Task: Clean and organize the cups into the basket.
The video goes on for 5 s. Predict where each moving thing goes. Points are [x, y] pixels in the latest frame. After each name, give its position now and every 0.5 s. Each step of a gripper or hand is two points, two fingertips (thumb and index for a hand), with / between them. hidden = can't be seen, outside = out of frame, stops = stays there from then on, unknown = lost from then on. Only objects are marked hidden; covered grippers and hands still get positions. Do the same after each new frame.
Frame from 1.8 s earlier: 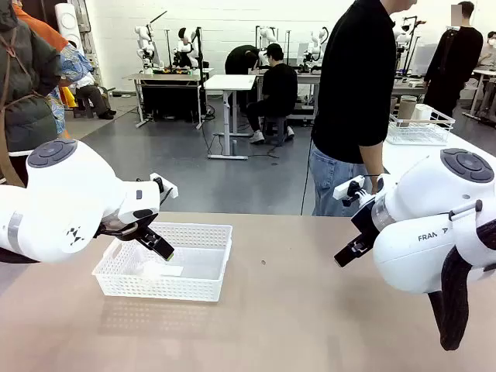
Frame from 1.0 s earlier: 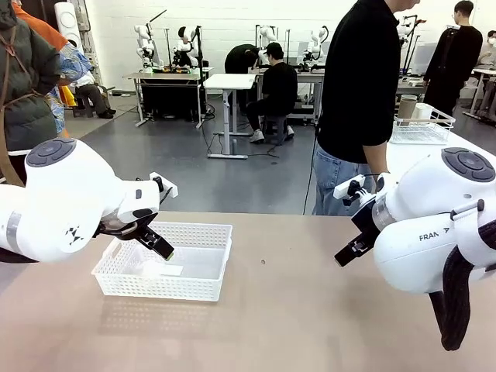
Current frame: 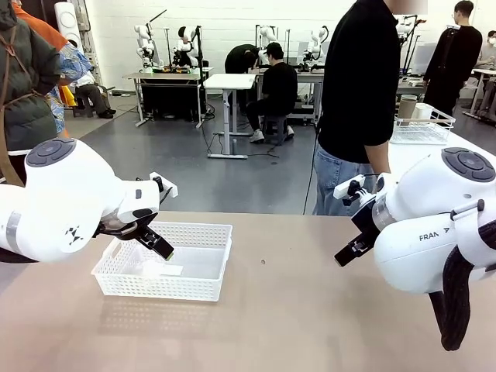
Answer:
brown cup: [406, 110] [406, 110] [406, 110] [406, 110] hidden [406, 105] [416, 91] [423, 85] [422, 87] [417, 90] [408, 90]
blue cloth: hidden hidden hidden hidden hidden hidden [432, 109] [423, 109] [420, 109] [422, 114] [429, 105]
hand on the left: outside outside outside outside outside [408, 99]/[415, 98] [413, 86]/[422, 82] [409, 84]/[418, 80] [406, 85]/[416, 81] [404, 87]/[412, 84] [398, 84]/[405, 82]
hand on the right: outside outside outside outside outside [456, 132]/[466, 139] [440, 88]/[448, 93] [429, 84]/[437, 88] [430, 87]/[437, 91] [430, 87]/[438, 91] [420, 77]/[425, 79]
robot's left gripper: [168, 256]/[144, 239] [168, 256]/[144, 239] [161, 247]/[139, 226] [143, 226]/[124, 193] [142, 231]/[124, 199] [152, 214]/[131, 199] [99, 159]/[96, 177] [45, 181]/[37, 204] outside outside outside
robot's right gripper: [366, 244]/[339, 262] [366, 244]/[339, 262] [379, 235]/[353, 255] [418, 221]/[394, 261] [417, 227]/[393, 265] [405, 218]/[380, 231] [430, 202]/[428, 179] [470, 227]/[472, 197] outside outside outside

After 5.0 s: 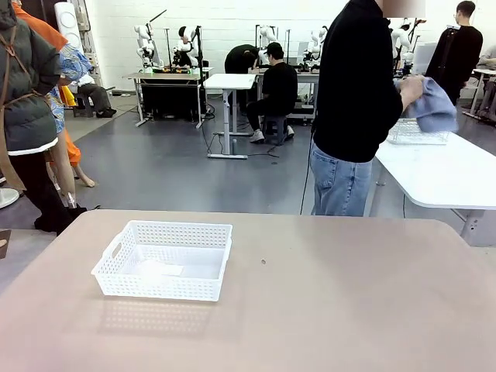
brown cup: [408, 90] [405, 92] [407, 109] [426, 124] [407, 211] [386, 259] [380, 262] stops
blue cloth: [429, 105] [417, 112] [411, 136] [410, 142] [409, 144] [409, 145] [409, 142] [403, 136] [392, 130] [381, 124] [385, 124]
hand on the left: [398, 84]/[405, 82] [394, 88]/[401, 91] [400, 95]/[410, 94] [414, 101]/[422, 104] [418, 106]/[420, 116] [419, 109]/[418, 121] [416, 107]/[413, 120] [409, 101]/[406, 112] [400, 93]/[401, 100] [391, 84]/[396, 88] [397, 84]/[403, 87]
hand on the right: [420, 77]/[425, 79] [440, 77]/[447, 83] [434, 89]/[441, 93] [443, 109]/[455, 116] [423, 181]/[418, 194] [405, 225]/[386, 241] [432, 205]/[434, 209] [440, 165]/[456, 162] [418, 127]/[429, 129] [397, 88]/[402, 95] [403, 90]/[409, 94]
robot's left gripper: outside outside outside outside outside outside outside outside [6, 202]/outside [65, 218]/[27, 226] [93, 231]/[54, 235]
robot's right gripper: outside outside outside outside outside outside outside outside outside [482, 271]/[482, 279] [482, 271]/[482, 279]

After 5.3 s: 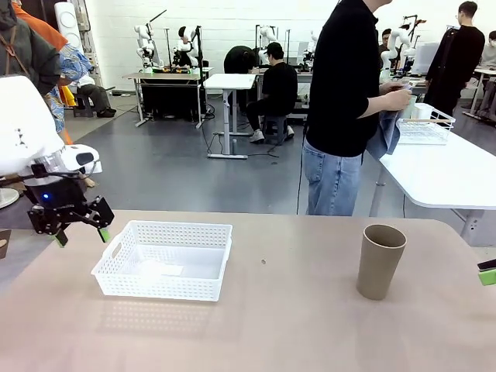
brown cup: [390, 100] [393, 97] [396, 95] [399, 94] [404, 89] [411, 86] [418, 89] [426, 84] [425, 81] [420, 81] [419, 76]
blue cloth: [387, 125] [397, 117] [404, 112] [406, 113] [425, 105] [422, 104] [425, 111] [425, 105] [420, 107] [423, 110] [424, 104]
hand on the left: [401, 84]/[408, 87] [396, 86]/[403, 85] [391, 88]/[400, 84] outside [392, 83]/[401, 80] [396, 87]/[403, 82] [399, 87]/[406, 84] [402, 83]/[410, 78] [403, 84]/[412, 78] [402, 84]/[411, 77] [398, 84]/[406, 78]
hand on the right: [406, 91]/[412, 94] [408, 86]/[414, 83] [409, 82]/[414, 76] [405, 82]/[411, 78] [403, 77]/[409, 77] [405, 82]/[411, 83] [408, 85]/[415, 88] [410, 82]/[417, 85] [412, 82]/[419, 76] [412, 83]/[421, 77] [416, 85]/[430, 92]
robot's left gripper: [105, 241]/[68, 245] [112, 243]/[75, 247] [111, 242]/[74, 247] [111, 242]/[74, 246] [111, 242]/[74, 246] [111, 242]/[74, 246] [111, 242]/[74, 246] [110, 251]/[73, 254] [119, 258]/[83, 261] [126, 263]/[90, 264] [124, 270]/[87, 270]
robot's right gripper: [482, 271]/[482, 280] [472, 264]/[481, 280] [451, 265]/[469, 291] [427, 274]/[443, 299] [418, 253]/[425, 277] [417, 250]/[422, 273] [417, 249]/[422, 272] [404, 249]/[409, 275] [400, 252]/[406, 277] [388, 258]/[395, 283] [378, 261]/[386, 286]

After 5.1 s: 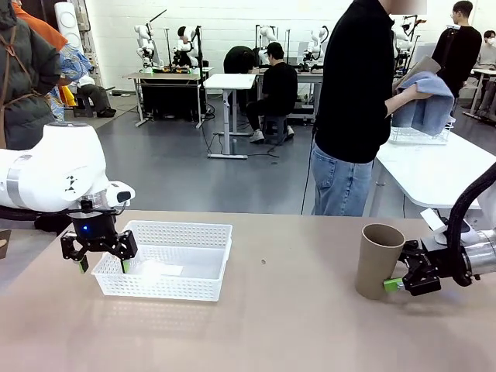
white perforated basket: [165, 260] [165, 260] [165, 260] [165, 260] [166, 260] [168, 260] [186, 258] [204, 257] [234, 254] [254, 253] [260, 253]
brown cup: [378, 261] [374, 260] [370, 260] [372, 260] [372, 260] [372, 260] [388, 229] [405, 198] [436, 139] [446, 116] [446, 116]
brown cup: [419, 75] [421, 80] [419, 81] [419, 81] [416, 86] [413, 89] [412, 90] [410, 91] stops
blue cloth: [424, 103] [420, 104] [415, 101] [415, 101] [414, 104] [413, 105] [412, 105] [411, 106] [409, 107] stops
hand on the right: [416, 85]/[432, 95] [418, 88]/[434, 96] [416, 88]/[429, 98] [415, 88]/[427, 98] [411, 89]/[421, 100] stops
robot's left gripper: [124, 271]/[87, 271] [123, 276]/[86, 275] [123, 277]/[85, 276] [106, 280]/[104, 280] [109, 280]/[102, 280] [107, 281]/[105, 281] [110, 280]/[109, 280] [144, 274]/[142, 274] [175, 270]/[173, 270] [203, 270]/[201, 270] [203, 270]/[201, 270]
robot's right gripper: [376, 261]/[384, 285] [365, 259]/[374, 283] [357, 262]/[367, 286] [355, 271]/[357, 276] [355, 266]/[362, 280] [356, 263]/[364, 283] [362, 256]/[369, 277] [388, 199]/[392, 222] [415, 144]/[415, 167] [423, 126]/[419, 148] [424, 125]/[420, 147]

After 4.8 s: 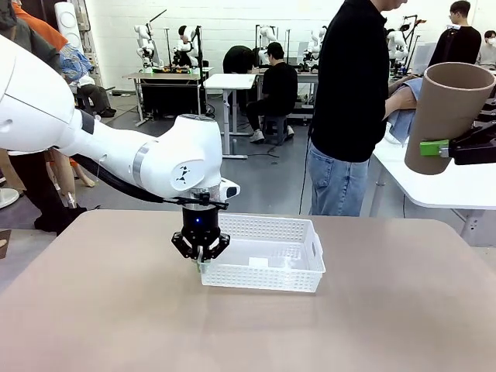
brown cup: [446, 116] [446, 115] [335, 173] [332, 217] [311, 216] [304, 217] [297, 222] [289, 228] [285, 238] [280, 247] [279, 262]
blue cloth: [407, 109] [406, 110] hidden hidden [408, 118] [411, 118] [415, 117] [419, 116] hidden hidden hidden
robot's right gripper: [423, 126]/[419, 148] [420, 128]/[417, 151] [335, 180]/[341, 207] [332, 219]/[347, 241] [309, 218]/[322, 237] [309, 219]/[322, 238] [298, 215]/[307, 235] [294, 233]/[297, 250] [290, 246]/[291, 261] [283, 259]/[285, 274] [282, 256]/[287, 272]

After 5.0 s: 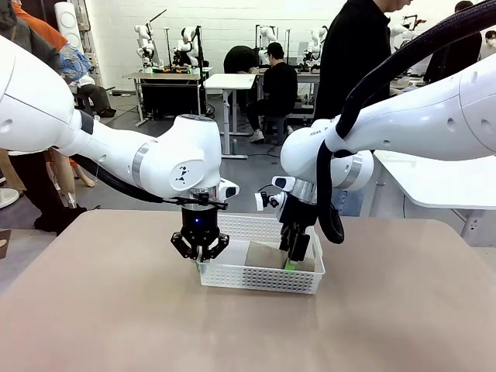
brown cup: hidden hidden hidden [403, 92] [405, 109] [418, 114] [412, 216] [407, 235] [402, 254] [398, 266] [398, 266]
blue cloth: hidden [415, 115] [409, 115] [413, 119] [417, 115] [414, 117] [410, 115] [408, 114] [405, 114] [403, 113] [402, 111]
hand on the left: outside outside outside [392, 92]/[396, 100] [401, 94]/[411, 98] [415, 91]/[423, 96] [408, 108]/[418, 98] [405, 105]/[415, 96] [402, 102]/[413, 94] [400, 98]/[410, 91] [399, 93]/[407, 88]
hand on the right: outside outside [417, 92]/[426, 97] [424, 91]/[433, 97] [425, 91]/[436, 95] [440, 102]/[450, 109] [430, 189]/[419, 203] [424, 154]/[419, 166] [419, 118]/[420, 130] [414, 95]/[419, 107] [409, 91]/[415, 104]
robot's right gripper: [282, 256]/[287, 272] [288, 236]/[294, 254] [357, 169]/[361, 196] [452, 217]/[464, 251] [486, 240]/outside [489, 240]/outside [488, 240]/outside [489, 240]/outside [489, 240]/outside [474, 247]/[486, 277] [455, 277]/[466, 303]

